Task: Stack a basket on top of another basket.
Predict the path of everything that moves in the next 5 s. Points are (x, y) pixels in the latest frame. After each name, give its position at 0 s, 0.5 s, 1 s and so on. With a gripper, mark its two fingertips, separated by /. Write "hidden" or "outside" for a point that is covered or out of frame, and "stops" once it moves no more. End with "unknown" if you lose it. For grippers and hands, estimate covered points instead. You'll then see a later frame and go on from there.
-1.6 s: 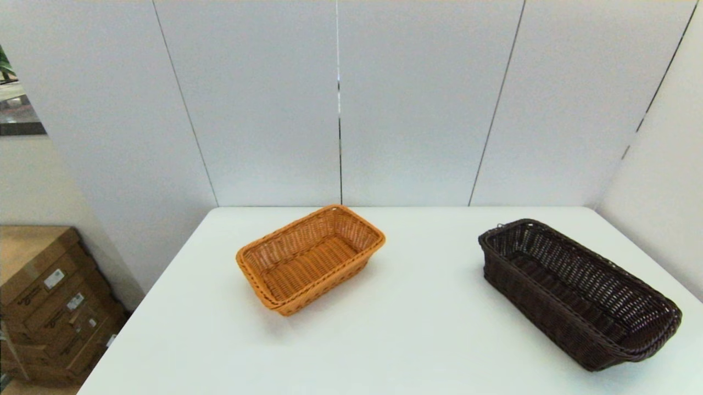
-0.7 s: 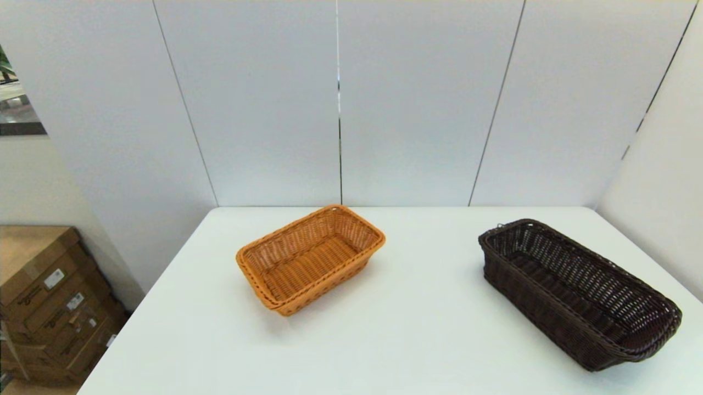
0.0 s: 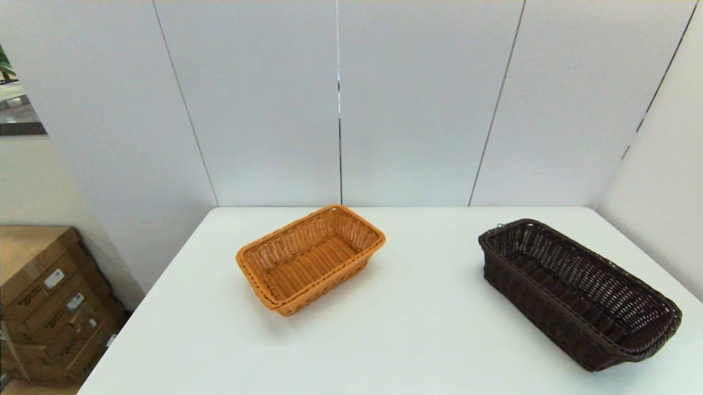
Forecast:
orange wicker basket: (312, 261) (312, 261) (312, 261) (312, 261) (312, 261) (312, 261) (312, 261) (312, 261) (315, 264) (322, 270) (326, 270)
robot's left gripper: outside (25, 284)/(96, 266) (142, 252)/(192, 224) (193, 287)/(237, 257) (220, 293)/(262, 264) (237, 294)/(278, 267) (240, 303)/(280, 276) (241, 304)/(280, 276) (251, 296)/(270, 282) (256, 291)/(266, 284) (259, 274)/(268, 267)

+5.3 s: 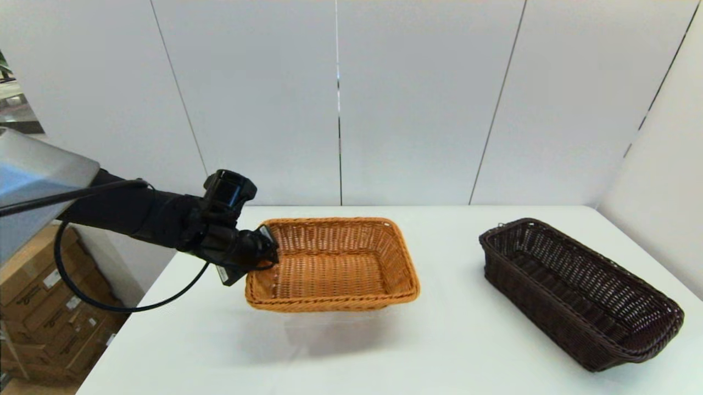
orange wicker basket: (332, 268) (347, 266) (390, 289) (394, 298) (391, 294) (392, 296) (389, 298) (387, 298) stops
robot's left gripper: (266, 265)/(274, 258) (280, 264)/(289, 257) (315, 274)/(324, 268) (320, 283)/(329, 277) (320, 284)/(329, 277) (320, 286)/(329, 280) (317, 288)/(326, 282) (317, 289)/(325, 283) (313, 290)/(322, 284) (312, 292)/(321, 286) (305, 296)/(325, 283)

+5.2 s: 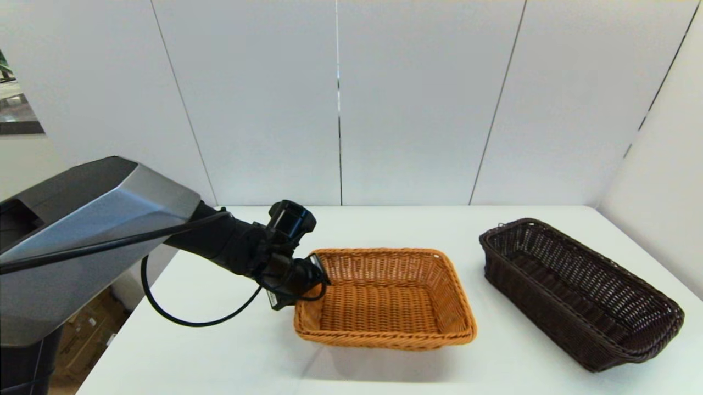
robot's left gripper: (301, 297)/(328, 280) (298, 281)/(333, 258) (278, 239)/(317, 213) (231, 200)/(276, 165) (138, 238)/(196, 213) (28, 309)/(91, 283) outside/(41, 381) outside outside outside outside

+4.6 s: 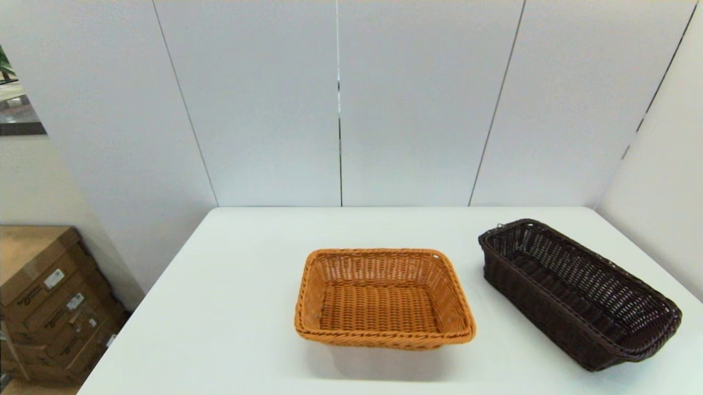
robot's right gripper: outside outside outside outside outside (696, 390)/outside (627, 296)/(693, 314) (607, 292)/(678, 341) (613, 304)/(683, 353) (595, 317)/(661, 361) (593, 329)/(657, 372)

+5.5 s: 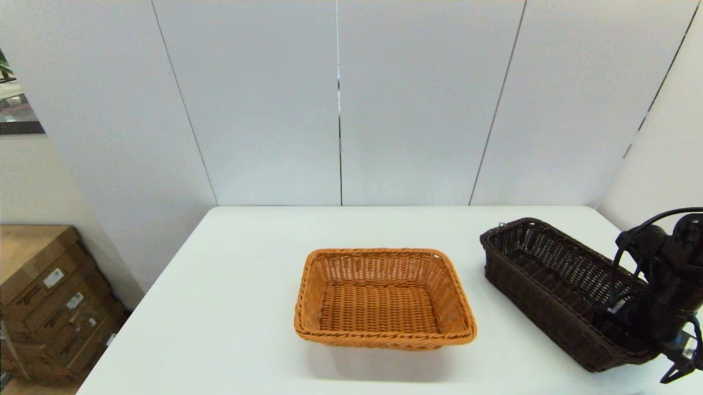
dark brown wicker basket: (577, 294) (571, 289) (571, 284) (573, 274) (576, 264) (574, 246) (538, 226) (452, 210) (397, 235) (379, 261) (376, 265)
robot's right gripper: (592, 333)/(657, 376) (607, 341)/(640, 363) (615, 337)/(635, 350) (614, 322)/(628, 333) (621, 305)/(635, 316) (632, 284)/(646, 295) (606, 251)/(619, 261) (516, 226)/(527, 232) (454, 244)/(465, 247) (440, 268)/(451, 269) (433, 267)/(443, 268)

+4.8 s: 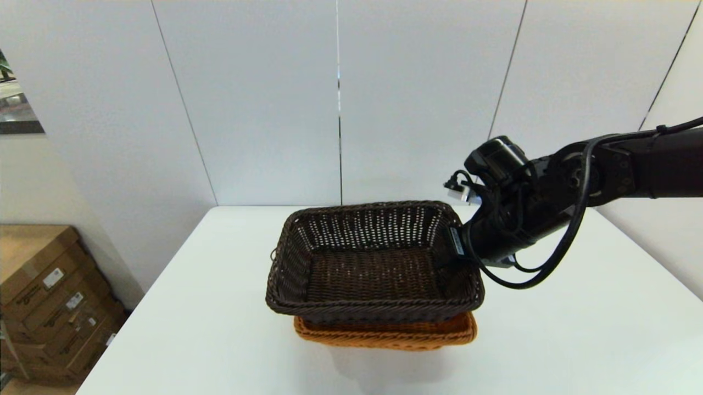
orange wicker basket: (384, 301) (383, 300) (382, 299) (383, 299) (385, 299) (387, 299) (389, 300) (396, 299) stops
dark brown wicker basket: (376, 264) (377, 265) (382, 263) (385, 266) (387, 271) (388, 277) (390, 279) (397, 279) stops
robot's right gripper: (435, 266)/(445, 267) (434, 266)/(444, 267) (440, 262)/(449, 264) (441, 269)/(450, 270) (443, 276)/(453, 277) (445, 280)/(454, 281) (444, 282)/(454, 283) (437, 279)/(462, 282) (436, 276)/(470, 280) (431, 278)/(470, 281) (427, 269)/(469, 271)

